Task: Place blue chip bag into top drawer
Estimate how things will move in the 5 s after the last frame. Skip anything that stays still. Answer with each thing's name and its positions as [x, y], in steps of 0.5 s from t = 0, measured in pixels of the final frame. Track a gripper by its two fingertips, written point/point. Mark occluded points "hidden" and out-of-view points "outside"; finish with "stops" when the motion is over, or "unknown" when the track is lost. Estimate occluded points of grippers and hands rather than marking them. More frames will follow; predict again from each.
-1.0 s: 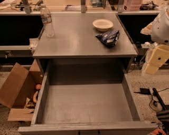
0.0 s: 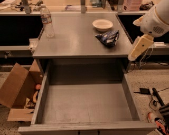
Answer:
blue chip bag: [109, 38] [109, 38] [109, 38] [109, 38] [109, 38] [109, 38] [108, 39] [107, 39] [106, 40] [109, 35] [112, 33]
robot gripper with yellow fingers: [131, 59]/[133, 46] [124, 54]/[127, 42] [116, 50]/[119, 39] [114, 50]/[117, 39] [110, 50]/[113, 39] [109, 50]/[111, 39] [108, 52]/[110, 40] [108, 49]/[108, 41] [111, 45]/[110, 40] [118, 39]/[116, 34] [123, 37]/[120, 32]

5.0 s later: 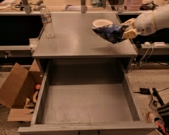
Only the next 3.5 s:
blue chip bag: [112, 33] [109, 42] [107, 59] [105, 65] [104, 74] [102, 86] [101, 91] [102, 93]
robot gripper with yellow fingers: [123, 37]/[120, 32] [122, 45]/[119, 40] [122, 61]/[117, 56] [119, 66]/[114, 60] [117, 74]/[112, 69] [114, 85]/[110, 81] [112, 91]/[107, 86] [114, 92]/[104, 86]

